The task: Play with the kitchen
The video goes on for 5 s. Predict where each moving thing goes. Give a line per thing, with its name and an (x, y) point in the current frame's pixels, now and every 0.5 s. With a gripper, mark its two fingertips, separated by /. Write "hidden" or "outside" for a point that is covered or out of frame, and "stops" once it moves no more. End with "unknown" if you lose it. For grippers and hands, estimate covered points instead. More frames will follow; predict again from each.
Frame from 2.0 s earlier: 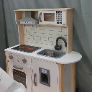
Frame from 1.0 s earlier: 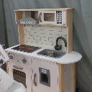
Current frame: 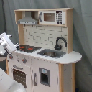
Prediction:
white robot gripper: (11, 36)/(18, 45) (11, 32)/(17, 41) (11, 33)/(16, 42) (13, 34)/(16, 44) (17, 32)/(19, 44) (24, 31)/(24, 41) (28, 28)/(28, 38) (33, 27)/(31, 37) (37, 30)/(34, 38) (42, 33)/(37, 40) (47, 35)/(41, 43)

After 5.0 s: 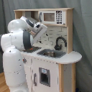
white robot gripper: (47, 35)/(41, 43) (50, 40)/(42, 46) (51, 45)/(42, 50) (53, 48)/(44, 52) (56, 50)/(46, 53) (57, 51)/(48, 53) (58, 53)/(50, 54) (58, 54)/(50, 54) (57, 51)/(51, 51) (55, 47)/(51, 48) (50, 43)/(46, 43)

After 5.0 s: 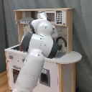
white robot gripper: (50, 43)/(46, 43) (41, 39)/(38, 40) (37, 38)/(33, 39) (35, 38)/(31, 39) (32, 38)/(29, 39) (32, 38)/(28, 39) (31, 38)/(27, 39) (31, 39)/(27, 40) (31, 39)/(27, 41) (31, 40)/(28, 42) (32, 41)/(28, 43)

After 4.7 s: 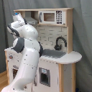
white robot gripper: (31, 41)/(28, 42) (32, 41)/(28, 43) (33, 41)/(27, 44) (33, 41)/(26, 45) (31, 39)/(24, 44) (29, 37)/(22, 42) (26, 35)/(20, 41) (23, 33)/(17, 40) (19, 31)/(15, 39) (17, 30)/(13, 38) (15, 28)/(12, 37)

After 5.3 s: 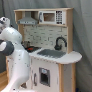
white robot gripper: (12, 26)/(11, 36) (11, 24)/(11, 34) (9, 23)/(11, 33) (7, 23)/(11, 33) (5, 25)/(9, 34) outside outside outside outside outside outside

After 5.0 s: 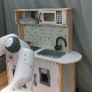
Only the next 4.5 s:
white robot gripper: outside outside outside outside outside outside outside outside (7, 51)/(11, 61) (9, 52)/(13, 61)

